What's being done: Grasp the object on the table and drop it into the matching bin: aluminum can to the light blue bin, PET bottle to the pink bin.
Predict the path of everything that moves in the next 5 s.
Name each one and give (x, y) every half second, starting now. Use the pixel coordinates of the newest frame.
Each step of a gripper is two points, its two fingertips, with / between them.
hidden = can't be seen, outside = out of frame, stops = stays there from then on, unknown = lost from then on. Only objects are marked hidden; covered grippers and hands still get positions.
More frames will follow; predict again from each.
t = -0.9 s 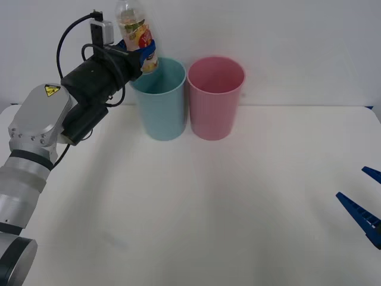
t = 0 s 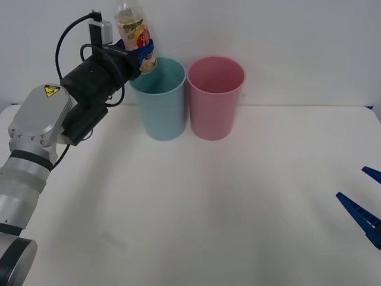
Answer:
PET bottle with red cap: (136, 33) (143, 27) (162, 25) (188, 26) (211, 25) (219, 22) (221, 20) (220, 38) (218, 68) (216, 97) (215, 99)
robot's left gripper: (146, 38)/(139, 36) (150, 31)/(142, 29) (169, 28)/(162, 25) (198, 30)/(190, 27) (219, 30)/(211, 25) (227, 24)/(219, 19) (227, 25)/(219, 20) (238, 30)/(208, 12) (237, 31)/(202, 12) (222, 28)/(187, 14) (189, 34)/(156, 21)

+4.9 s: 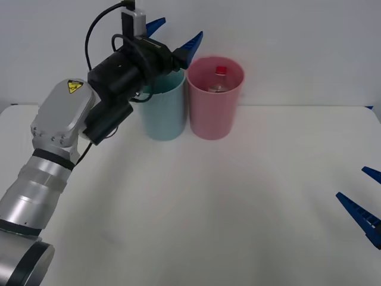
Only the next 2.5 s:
robot's left gripper: (200, 30)/(166, 18) (152, 48)/(120, 33) (89, 88)/(55, 67) (46, 137)/(12, 110) (8, 185)/outside outside

